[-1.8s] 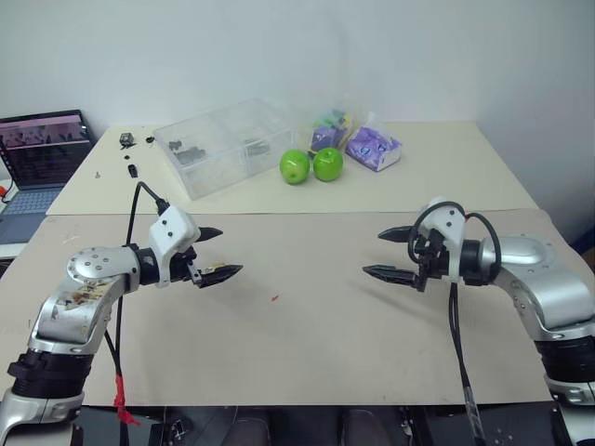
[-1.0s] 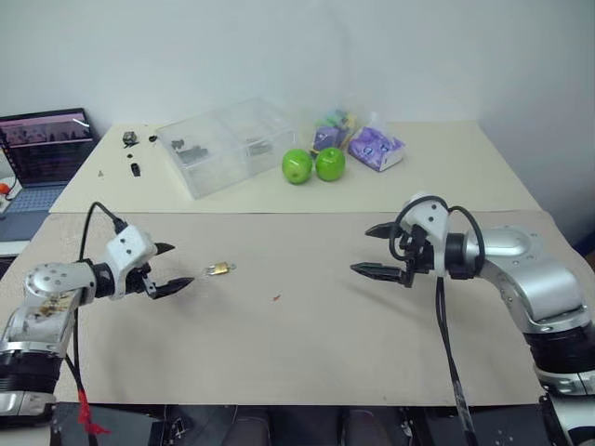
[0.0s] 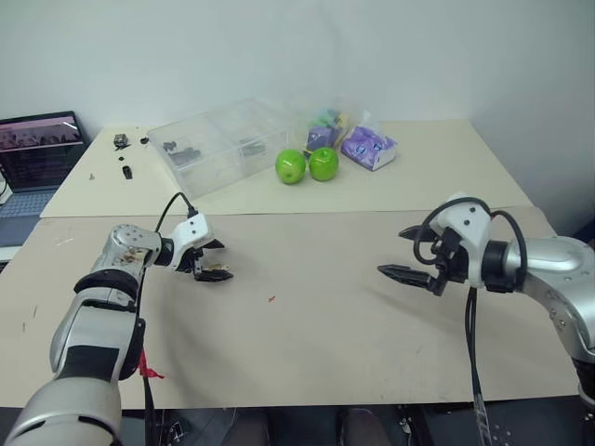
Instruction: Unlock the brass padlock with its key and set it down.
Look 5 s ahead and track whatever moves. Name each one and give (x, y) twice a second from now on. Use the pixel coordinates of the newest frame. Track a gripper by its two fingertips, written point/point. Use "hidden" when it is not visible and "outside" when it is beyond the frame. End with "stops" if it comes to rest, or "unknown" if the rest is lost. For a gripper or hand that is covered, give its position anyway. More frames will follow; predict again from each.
brass padlock: (213, 270) (211, 270) (212, 270) (241, 257) (280, 259) (298, 267) (311, 268) (321, 268) (322, 263) (319, 261) (316, 262)
small silver key: (226, 268) (224, 269) (224, 269) (254, 256) (294, 259) (312, 268) (325, 269) (335, 269) (336, 264) (333, 261) (331, 261)
left gripper: (225, 246)/(233, 276) (212, 250)/(219, 281) (214, 261)/(219, 277) (244, 252)/(247, 263) (285, 253)/(286, 267) (303, 261)/(303, 276) (316, 262)/(316, 277) (325, 262)/(326, 277) (327, 258)/(327, 273) (323, 255)/(325, 271) (321, 255)/(323, 270)
right gripper: (398, 234)/(377, 269) (397, 234)/(376, 267) (397, 234)/(376, 267) (395, 234)/(374, 267) (384, 234)/(368, 271) (371, 243)/(361, 287) (351, 245)/(345, 287) (339, 245)/(334, 275) (337, 252)/(334, 266) (337, 256)/(334, 265) (334, 253)/(332, 263)

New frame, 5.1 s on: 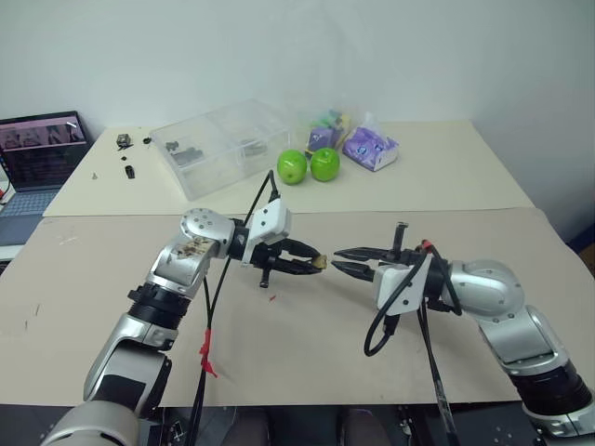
brass padlock: (316, 262) (311, 263) (311, 273) (314, 280) (315, 282) (316, 282) (318, 283) (318, 283) (322, 263) (329, 250) (331, 245)
small silver key: (331, 261) (326, 263) (326, 275) (328, 281) (330, 283) (331, 283) (332, 286) (331, 285) (335, 265) (342, 252) (344, 248)
left gripper: (321, 256)/(323, 270) (315, 257)/(316, 272) (315, 269)/(316, 283) (317, 274)/(318, 289) (320, 277)/(320, 293) (321, 277)/(320, 293) (322, 278)/(321, 293) (323, 278)/(322, 294) (327, 257)/(327, 274) (333, 245)/(334, 261) (335, 240)/(337, 256)
right gripper: (334, 253)/(331, 262) (342, 260)/(340, 269) (338, 262)/(336, 271) (334, 266)/(332, 275) (340, 277)/(338, 285) (335, 275)/(335, 286) (332, 282)/(331, 292) (330, 283)/(330, 289) (335, 264)/(335, 267) (340, 252)/(339, 261) (341, 248)/(339, 272)

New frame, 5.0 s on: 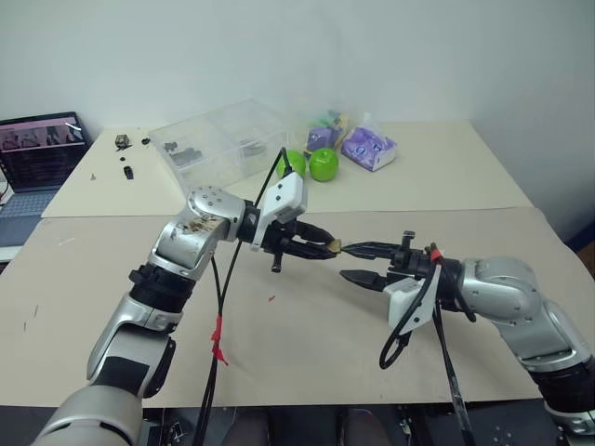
brass padlock: (331, 245) (336, 255) (331, 259) (326, 264) (325, 269) (324, 273) stops
small silver key: (344, 248) (352, 256) (347, 261) (342, 266) (340, 271) (340, 274) (340, 276) (340, 276) hidden hidden hidden
left gripper: (335, 240)/(337, 256) (339, 249)/(341, 266) (335, 254)/(337, 270) (331, 258)/(332, 274) (329, 264)/(329, 280) (329, 267)/(329, 283) (329, 268)/(330, 284) (329, 269)/(330, 284) (329, 267)/(330, 284) (329, 267)/(330, 283) (331, 247)/(329, 283)
right gripper: (341, 248)/(339, 272) (348, 244)/(347, 266) (344, 252)/(343, 273) (340, 259)/(340, 280) (330, 259)/(330, 282) (329, 264)/(330, 285) (329, 262)/(332, 282) (323, 260)/(327, 282) (325, 267)/(328, 281) stops

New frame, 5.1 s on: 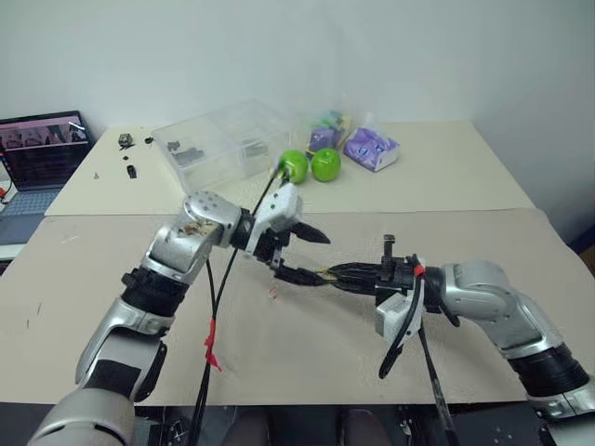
brass padlock: (324, 274) (373, 239) (349, 267) (352, 252) (352, 243) (347, 237) (349, 241) (356, 240) (349, 249) (332, 264) (337, 261)
left gripper: (331, 242)/(329, 282) (302, 210)/(303, 254) (311, 176)/(326, 218) (319, 196)/(333, 232) (326, 217)/(329, 227) (334, 225)/(334, 228) (340, 247)/(340, 250) (341, 248)/(341, 251) (341, 247)/(341, 249) (341, 244)/(341, 247) (338, 235)/(338, 239)
right gripper: (327, 269)/(329, 281) (377, 235)/(375, 243) (357, 260)/(351, 272) (360, 246)/(354, 257) (361, 237)/(354, 249) (356, 230)/(350, 243) (358, 234)/(351, 246) (365, 233)/(358, 245) (357, 243)/(351, 255) (340, 257)/(335, 270) (345, 255)/(339, 267)

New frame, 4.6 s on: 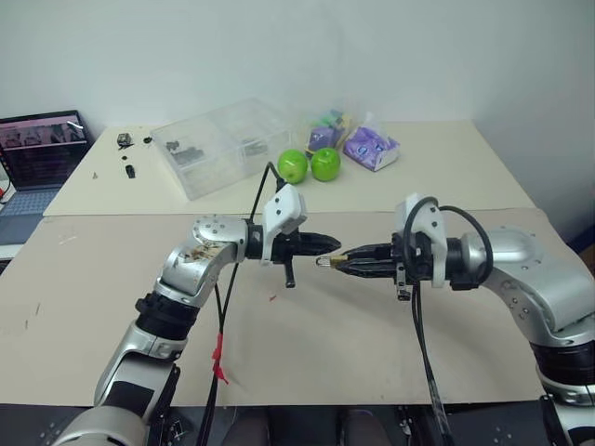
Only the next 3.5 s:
brass padlock: (333, 261) (339, 261) (344, 262) (343, 265) (328, 274) (313, 283) (311, 293) (315, 294)
left gripper: (341, 243)/(341, 246) (337, 233)/(338, 238) (333, 223)/(334, 229) (321, 215)/(327, 232) (306, 222)/(312, 243) (291, 229)/(298, 254) (292, 232)/(298, 259) (301, 235)/(306, 263)
right gripper: (340, 255)/(335, 268) (346, 255)/(340, 267) (352, 255)/(346, 267) (349, 258)/(344, 270) (332, 268)/(330, 280) (316, 278)/(316, 289) (330, 284)/(331, 302) (376, 272)/(374, 314)

